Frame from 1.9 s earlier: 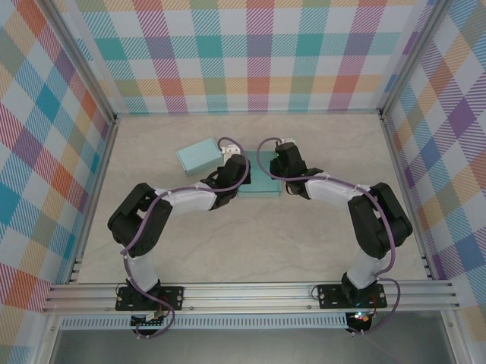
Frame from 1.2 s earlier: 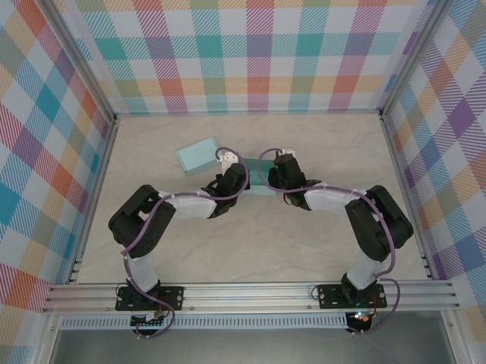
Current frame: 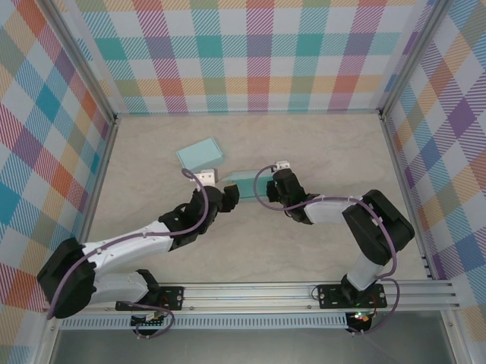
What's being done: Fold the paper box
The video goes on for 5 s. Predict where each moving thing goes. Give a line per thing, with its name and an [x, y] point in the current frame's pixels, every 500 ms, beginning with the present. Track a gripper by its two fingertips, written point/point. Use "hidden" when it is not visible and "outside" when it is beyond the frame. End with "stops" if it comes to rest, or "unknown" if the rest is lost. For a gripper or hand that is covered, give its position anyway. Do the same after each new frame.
robot's left gripper: [213, 187]/[233, 186] [213, 155]/[233, 153] [227, 158]/[246, 159] [227, 170]/[244, 171] [224, 180]/[240, 181] [224, 183]/[240, 184] [221, 182]/[237, 182] [218, 185]/[231, 185] [220, 184]/[227, 183] [219, 184]/[226, 182] [216, 182]/[223, 180]
robot's right gripper: [271, 183]/[275, 182] [267, 183]/[280, 181] [278, 189]/[305, 184] [296, 191]/[324, 186] [302, 182]/[331, 182] [286, 171]/[314, 172] [273, 177]/[299, 179] [267, 190]/[285, 194] [262, 184]/[277, 191] [258, 186]/[270, 195] [256, 185]/[264, 194]

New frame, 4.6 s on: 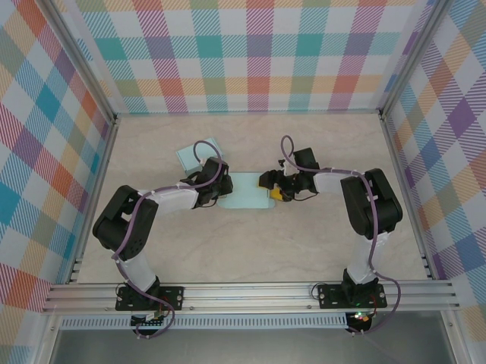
light blue paper box: [247, 190] [245, 189] [243, 189] [242, 187] [241, 185] [238, 181] [236, 179] [236, 178] [239, 180] [245, 193] [248, 198]
robot's left gripper: [219, 184]/[226, 182] [215, 182]/[222, 180] [216, 182]/[222, 180] [216, 181]/[221, 180] [216, 179]/[221, 177] [216, 176]/[218, 175] [214, 176]/[216, 175] [214, 176]/[216, 175] [201, 177]/[215, 174] [215, 188]/[235, 209] [221, 197]/[234, 222]
robot's right gripper: [257, 186]/[268, 194] [256, 184]/[264, 193] [257, 183]/[266, 192] [259, 184]/[268, 194] [256, 180]/[263, 190] [255, 179]/[261, 188] [254, 176]/[260, 186] [250, 171]/[254, 178] [253, 176]/[257, 182] [260, 188]/[263, 196] [262, 192]/[265, 200]

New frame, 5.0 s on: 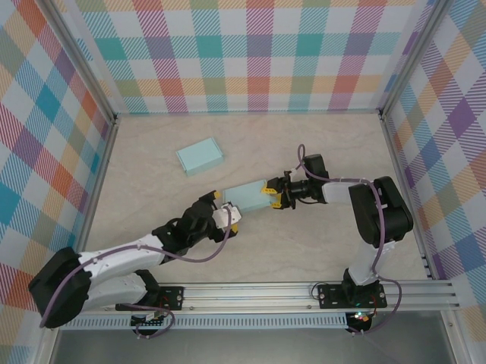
light blue paper box: [248, 198] [251, 198] [251, 196] [251, 196] [250, 196] [252, 201] [255, 206] stops
robot's left gripper: [221, 197]/[234, 222] [224, 194]/[234, 215] [229, 198]/[234, 214] [226, 192]/[235, 217] [228, 196]/[233, 208] [232, 201]/[235, 212] [230, 211]/[233, 221] [235, 202]/[240, 224] [230, 185]/[240, 212] [203, 179]/[218, 184] [213, 185]/[226, 191]
robot's right gripper: [262, 192]/[265, 200] [263, 193]/[266, 202] [263, 192]/[266, 200] [263, 190]/[266, 199] [264, 191]/[267, 200] [266, 190]/[272, 205] [287, 187]/[299, 199] [285, 199]/[300, 201] [284, 192]/[298, 193] [285, 194]/[297, 194] [279, 197]/[291, 195]

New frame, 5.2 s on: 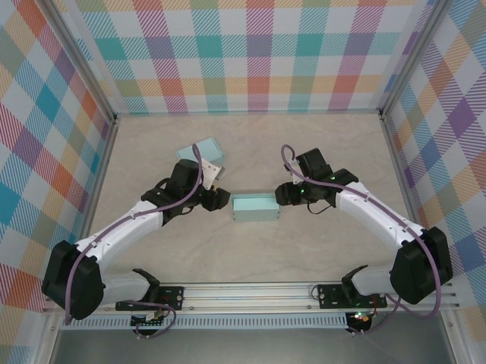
robot's left gripper: [215, 187]/[228, 194] [221, 190]/[230, 197] [223, 192]/[229, 197] [226, 194]/[228, 195] [231, 193]/[231, 194] [233, 195]/[233, 195] [232, 196]/[232, 196] [231, 195]/[232, 195] [225, 192]/[235, 195] [219, 184]/[235, 186] [223, 186]/[237, 186]
robot's right gripper: [278, 198]/[289, 196] [278, 199]/[288, 197] [278, 199]/[286, 198] [277, 199]/[283, 198] [277, 198]/[279, 198] [277, 193]/[279, 193] [277, 193]/[278, 193] stops

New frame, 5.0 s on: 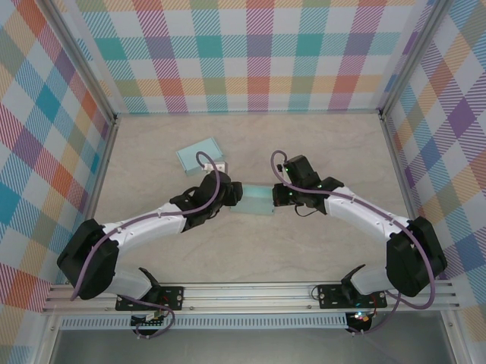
robot's left gripper: [223, 186]/[237, 186] [223, 189]/[235, 188] [222, 192]/[234, 191] [224, 192]/[235, 191] [221, 195]/[231, 193] [215, 187]/[229, 184] [219, 188]/[228, 186] [218, 186]/[228, 185] [225, 167]/[241, 187] [237, 169]/[243, 196] [239, 177]/[241, 196]

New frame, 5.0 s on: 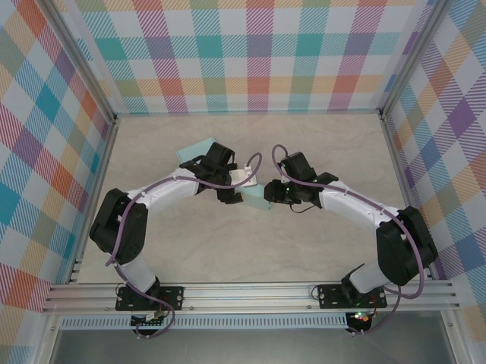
light blue paper box: [250, 193] [254, 187] [264, 187] [264, 185] [264, 185] [260, 185] [256, 184] [254, 184] [258, 180] [287, 162] hidden
robot's left gripper: [239, 177]/[241, 196] [241, 179]/[242, 188] [247, 173]/[248, 178] [248, 170]/[252, 177] [226, 184]/[240, 185] [234, 187]/[245, 186] [233, 183]/[235, 182] [229, 182]/[231, 182] [224, 189]/[227, 187] [179, 172]/[203, 164] [137, 189]/[162, 176]
robot's right gripper: [267, 195]/[274, 196] [270, 199]/[278, 200] [295, 187]/[308, 189] [299, 192]/[314, 194] [285, 175]/[299, 181] [275, 176]/[287, 183] [270, 173]/[278, 182] [268, 175]/[275, 184] [263, 179]/[267, 183] [278, 163]/[289, 163] [267, 168]/[275, 162]

